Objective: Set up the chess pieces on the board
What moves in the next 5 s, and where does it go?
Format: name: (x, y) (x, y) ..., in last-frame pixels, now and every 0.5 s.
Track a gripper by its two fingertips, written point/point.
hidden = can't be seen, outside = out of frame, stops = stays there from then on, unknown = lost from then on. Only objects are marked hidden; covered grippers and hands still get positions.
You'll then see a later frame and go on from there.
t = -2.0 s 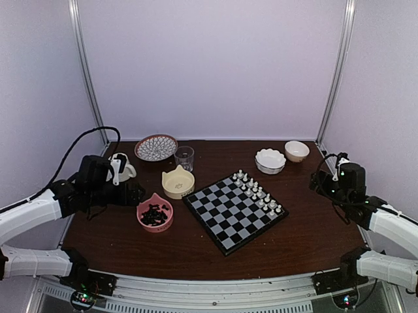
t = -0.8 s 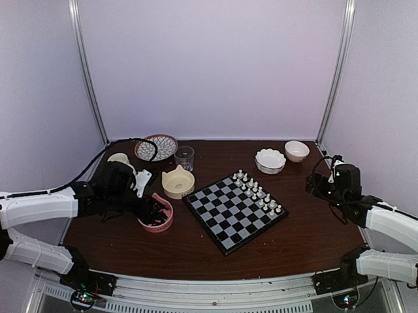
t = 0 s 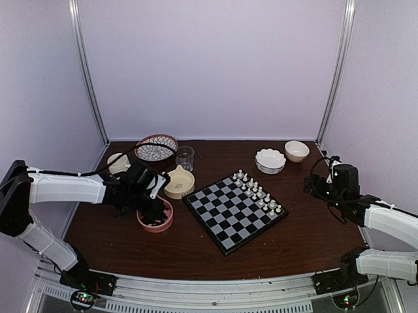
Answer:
black chess pawn: (160, 220) (160, 220) (158, 217) (170, 201) (188, 190) (196, 189) (200, 192) (208, 198) (201, 191) stops
robot's left gripper: (157, 206)/(163, 210) (160, 211)/(164, 214) (160, 207)/(161, 208) (168, 196)/(170, 196) (188, 190)/(189, 190) (196, 187)/(197, 187) (197, 189)/(198, 190) (220, 212)/(221, 213) (200, 189)/(201, 189) (198, 189)/(199, 189) (199, 192)/(200, 192)

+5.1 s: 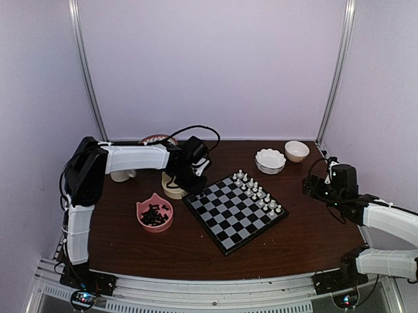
robot's left gripper: (197, 191)/(202, 193) (187, 183)/(196, 187) (190, 187)/(201, 193) (195, 186)/(204, 191) (197, 189)/(204, 192) (196, 189)/(202, 193) (189, 186)/(197, 190) (166, 204)/(172, 208) (164, 209)/(168, 211) (163, 211)/(167, 213) (164, 214)/(167, 216)

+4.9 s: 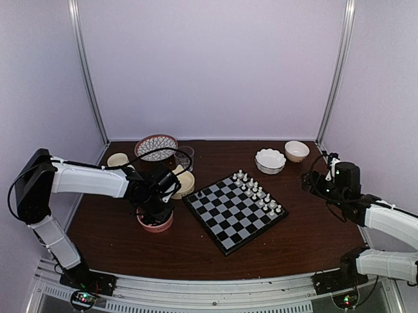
black chess pawn: (165, 217) (165, 217) (181, 209) (203, 199) stops
robot's left gripper: (164, 213)/(167, 215) (165, 214)/(167, 214) (175, 199)/(176, 200) (203, 192)/(205, 193) (205, 197)/(206, 198) (205, 195)/(206, 196) (204, 196)/(205, 197) (204, 196)/(206, 198) (203, 197)/(207, 199) (194, 189)/(201, 193) (158, 210)/(164, 214)
robot's right gripper: (301, 175)/(319, 183) (301, 174)/(319, 183) (294, 165)/(311, 174) (293, 173)/(309, 182) (294, 172)/(310, 181) stops

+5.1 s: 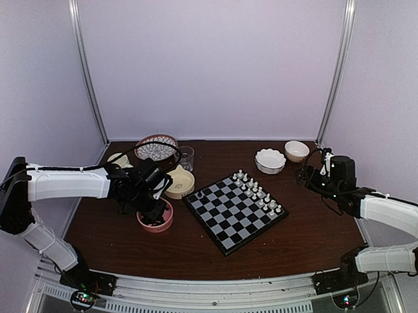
black chess pawn: (162, 220) (162, 220) (162, 220) (165, 215) (182, 203) (205, 199) (207, 204) stops
robot's left gripper: (156, 210)/(163, 213) (158, 215)/(163, 218) (160, 218)/(164, 220) (162, 217)/(163, 217) (179, 198)/(180, 198) (207, 197)/(208, 197) (206, 202)/(206, 202) stops

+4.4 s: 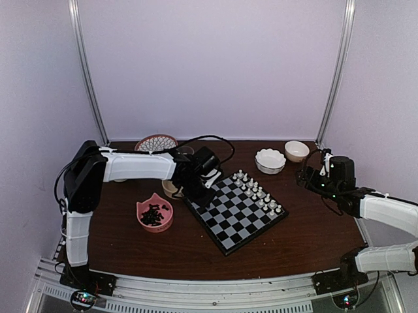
black chess pawn: (165, 207) (165, 207) (165, 207) (165, 207) (165, 207) (165, 207) (165, 207) (165, 207) (163, 207) (159, 205) (162, 199)
robot's left gripper: (207, 203)/(208, 204) (207, 203)/(208, 204) (206, 202)/(211, 205) (203, 201)/(208, 205) (163, 196)/(168, 198) (153, 201)/(158, 203) (157, 203)/(162, 206) (156, 207)/(161, 211) (156, 205)/(157, 206) (160, 201)/(162, 202) (163, 192)/(165, 193)
robot's right gripper: (295, 171)/(313, 179) (295, 171)/(313, 179) (295, 171)/(313, 179) (296, 172)/(313, 179) (295, 172)/(313, 180) (295, 172)/(313, 180) (295, 173)/(313, 180) (295, 173)/(313, 180) (296, 173)/(313, 180) (288, 176)/(306, 181) (256, 185)/(273, 182)

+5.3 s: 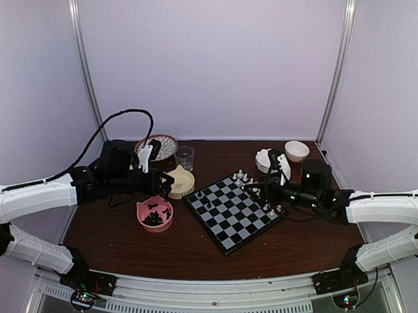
black chess pawn: (168, 189) (185, 167) (193, 155) (192, 154) (192, 154) (193, 154) (201, 155) (197, 162) (192, 169) (191, 168) (185, 172)
black chess pawn: (166, 197) (187, 175) (198, 163) (197, 162) (197, 162) (197, 162) (207, 163) (203, 169) (197, 175) (197, 175) (210, 170)
robot's left gripper: (171, 181)/(173, 181) (188, 155)/(189, 153) (190, 145)/(190, 143) (188, 145)/(188, 143) (190, 146)/(189, 144) (192, 154)/(191, 145) (185, 160)/(186, 148) (189, 165)/(190, 156) (192, 165)/(193, 159) (192, 163)/(193, 161) (192, 167)/(192, 166)
robot's right gripper: (244, 188)/(258, 179) (231, 181)/(246, 173) (198, 178)/(215, 173) (191, 168)/(204, 166) (194, 165)/(199, 164) (196, 165)/(198, 164) (210, 170)/(212, 169) (206, 178)/(208, 177) (198, 180)/(200, 179) (198, 180)/(200, 179) (204, 178)/(206, 177)

